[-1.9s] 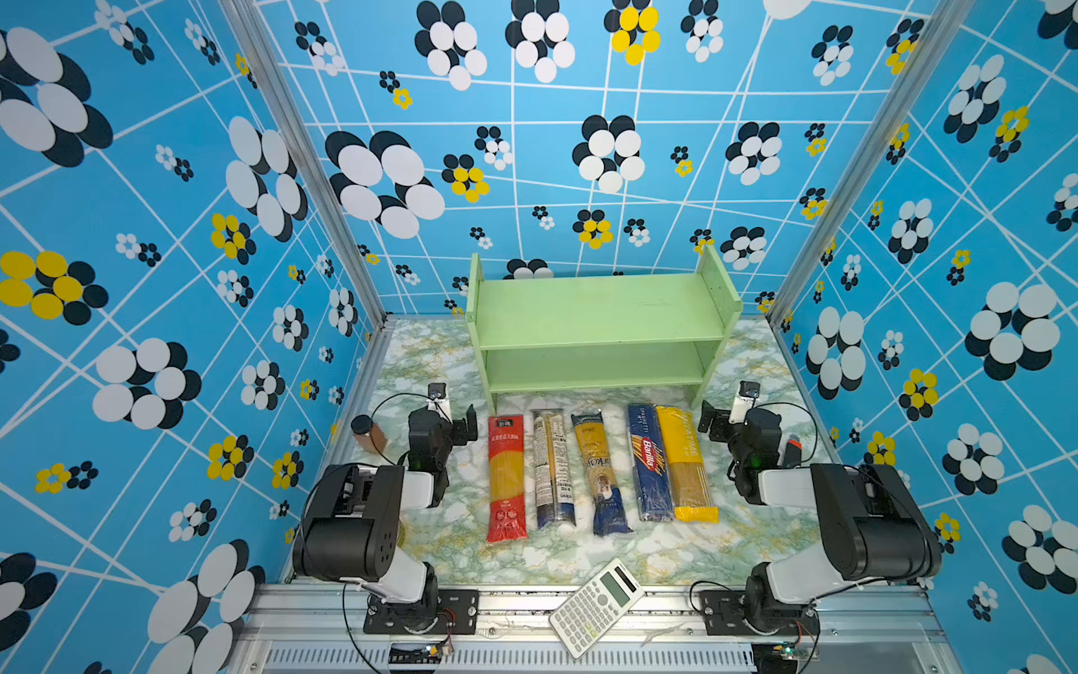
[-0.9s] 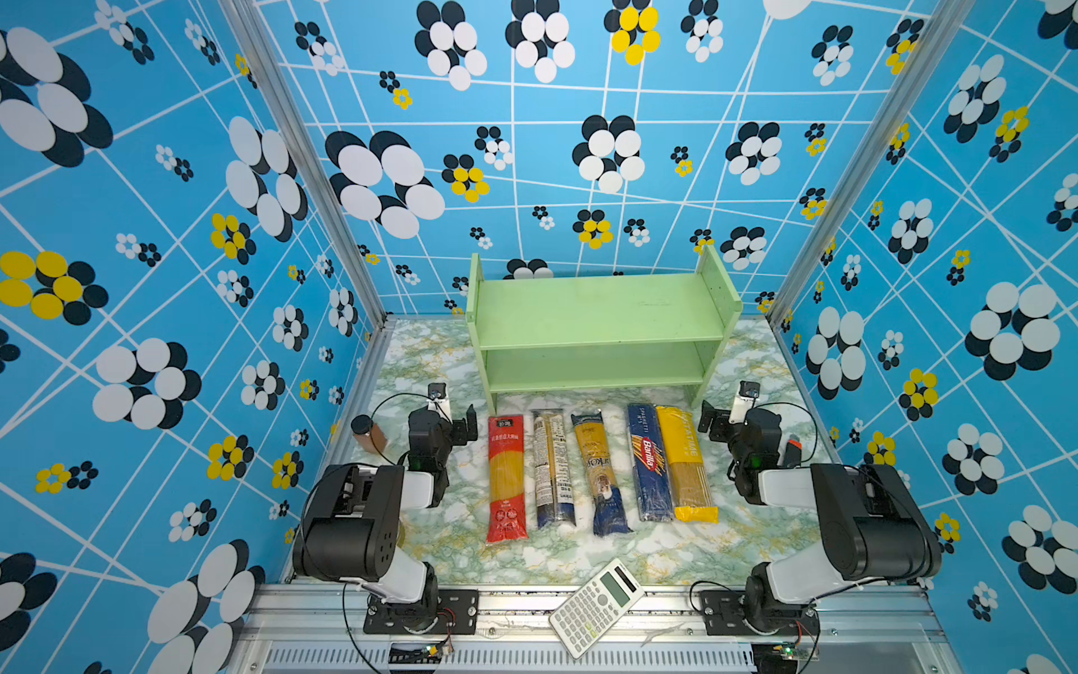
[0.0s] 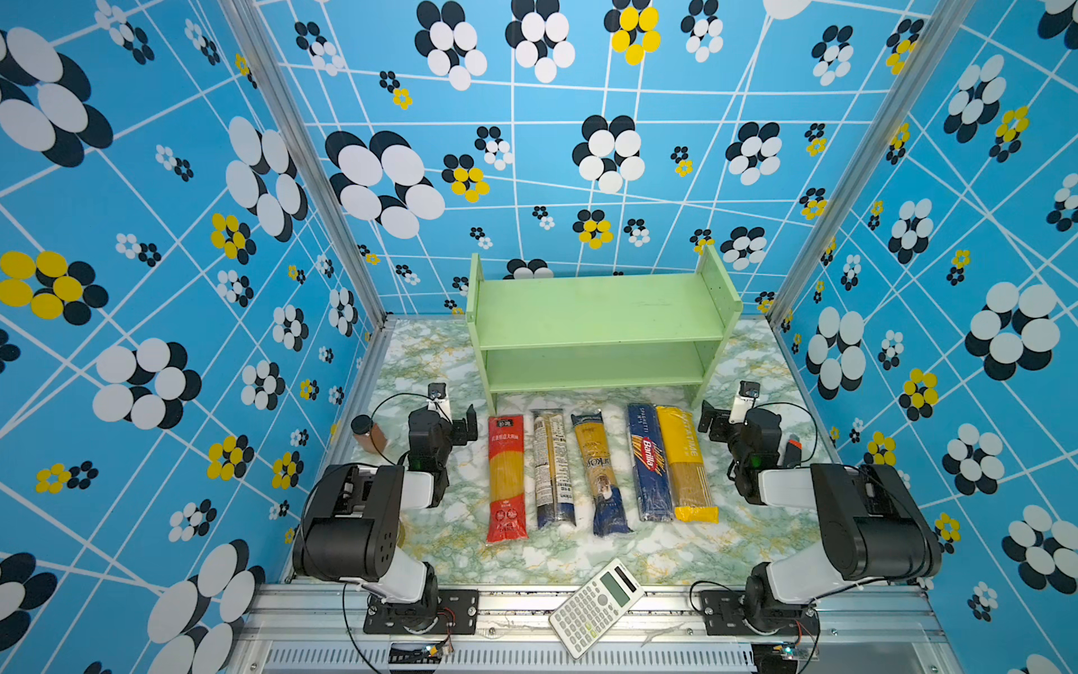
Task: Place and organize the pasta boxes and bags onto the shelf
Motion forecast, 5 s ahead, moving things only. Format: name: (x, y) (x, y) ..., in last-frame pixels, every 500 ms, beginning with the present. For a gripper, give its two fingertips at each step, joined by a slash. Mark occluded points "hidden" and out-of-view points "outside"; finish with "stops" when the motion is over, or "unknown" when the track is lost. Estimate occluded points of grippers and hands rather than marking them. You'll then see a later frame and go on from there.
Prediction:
robot's left gripper: (433, 407)/(473, 407) (435, 405)/(475, 406) (432, 399)/(475, 403) (434, 410)/(477, 412) (463, 431)/(504, 435) (473, 463)/(513, 461) (476, 483)/(518, 479) (480, 500)/(524, 497) (480, 503)/(523, 498) stops
robot's right gripper: (704, 402)/(744, 406) (707, 412)/(746, 416) (717, 396)/(758, 401) (705, 406)/(740, 410) (693, 417)/(722, 424) (670, 427)/(695, 432) (653, 440)/(681, 443) stops

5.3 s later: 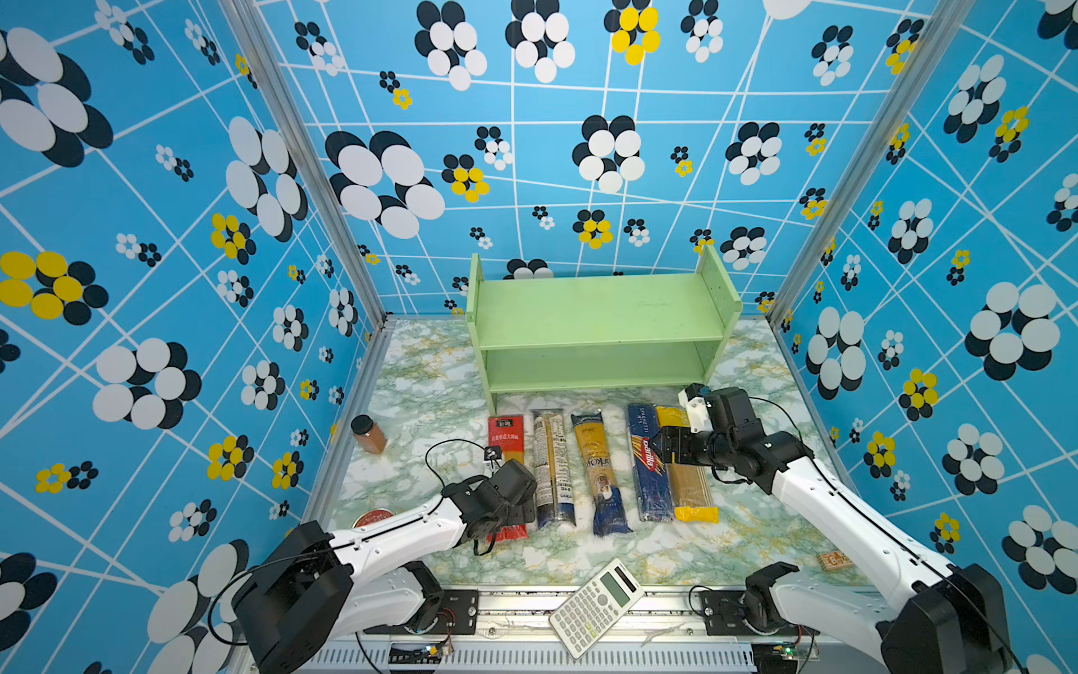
robot's left gripper: (486, 507)/(527, 502) (487, 503)/(529, 496) (485, 503)/(527, 499) (486, 504)/(528, 498) (488, 504)/(523, 499) (489, 504)/(521, 499) (494, 503)/(516, 500) (494, 505)/(512, 503) (486, 515)/(501, 514) (493, 510)/(507, 509) (497, 494)/(511, 493)

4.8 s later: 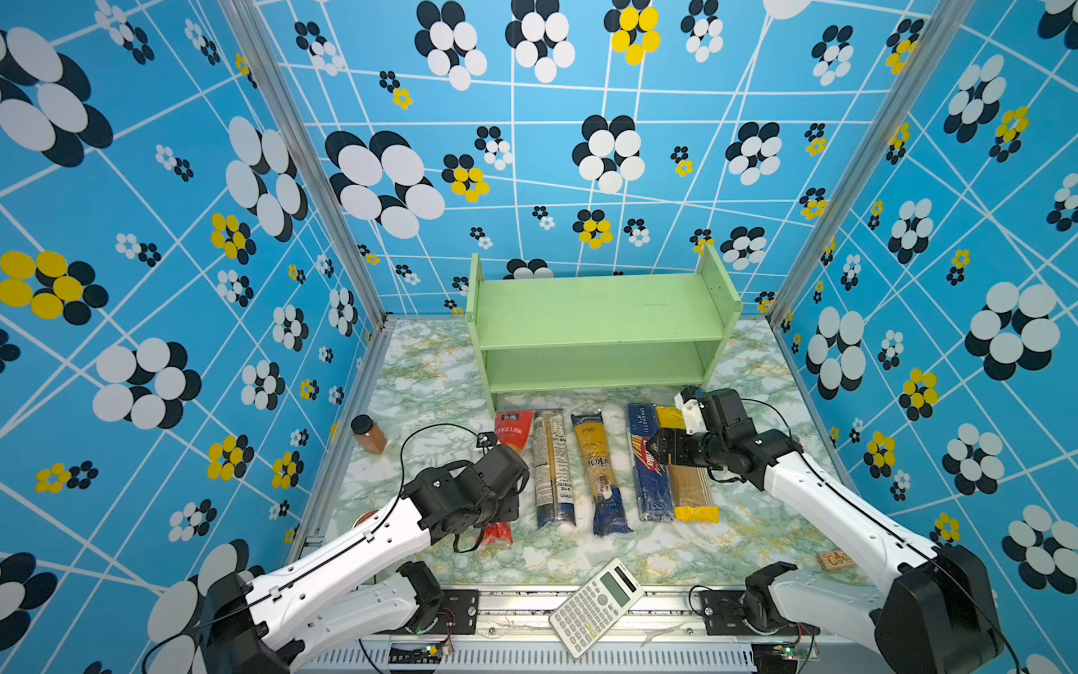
red spaghetti bag: (504, 477) (510, 473) (529, 471) (548, 468) (567, 429) (564, 362) (536, 295) (512, 269) stops
robot's left gripper: (497, 500)/(511, 499) (504, 499)/(517, 498) (522, 496)/(534, 497) (538, 496)/(549, 497) (556, 471)/(567, 473) (554, 390)/(565, 391) (532, 330)/(545, 329) (506, 302)/(520, 300) stops

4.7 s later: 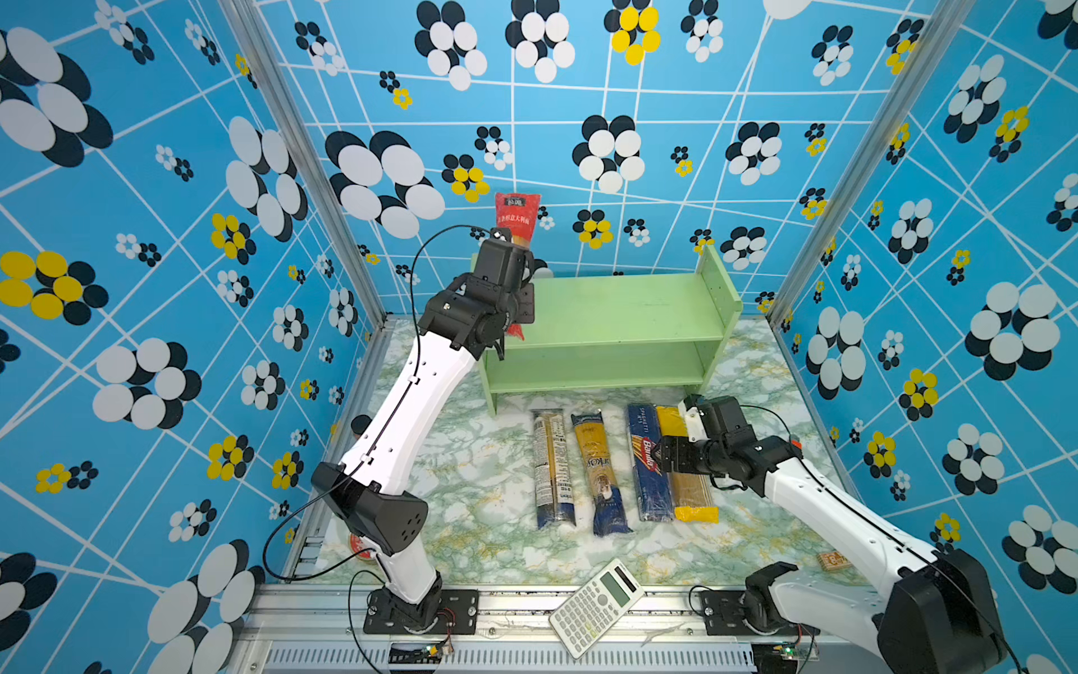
red spaghetti bag: (514, 268) (515, 272) (515, 277) (515, 282) (516, 287) (518, 288) (519, 288) (520, 289) (520, 290) stops

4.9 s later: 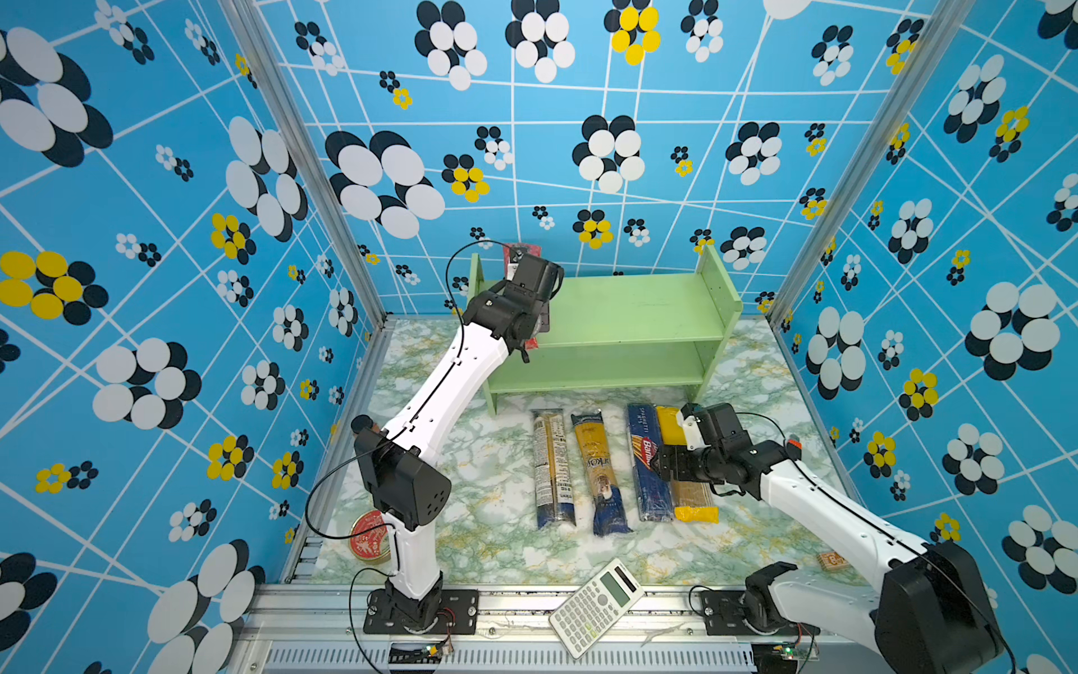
robot's left gripper: (512, 311)/(528, 310) (512, 311)/(528, 310) (508, 313)/(530, 311) (506, 314)/(533, 313) (503, 315)/(536, 313) (514, 304)/(551, 302) (537, 312)/(574, 313) (536, 351)/(574, 353) (532, 399)/(570, 402) (519, 436)/(562, 438) (511, 462)/(554, 460)

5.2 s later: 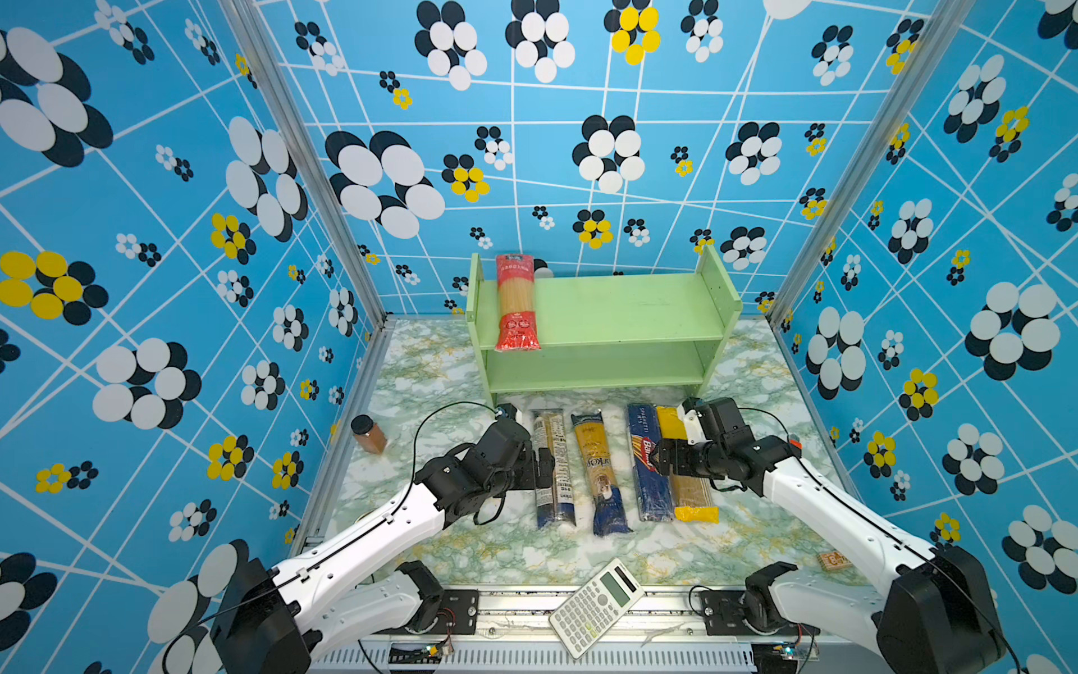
robot's left gripper: (511, 465)/(554, 463) (511, 475)/(554, 472) (512, 486)/(555, 481) (518, 493)/(560, 489) (522, 493)/(565, 489) (529, 494)/(572, 490) (532, 493)/(574, 491) (533, 494)/(575, 491) (539, 493)/(570, 491) stops

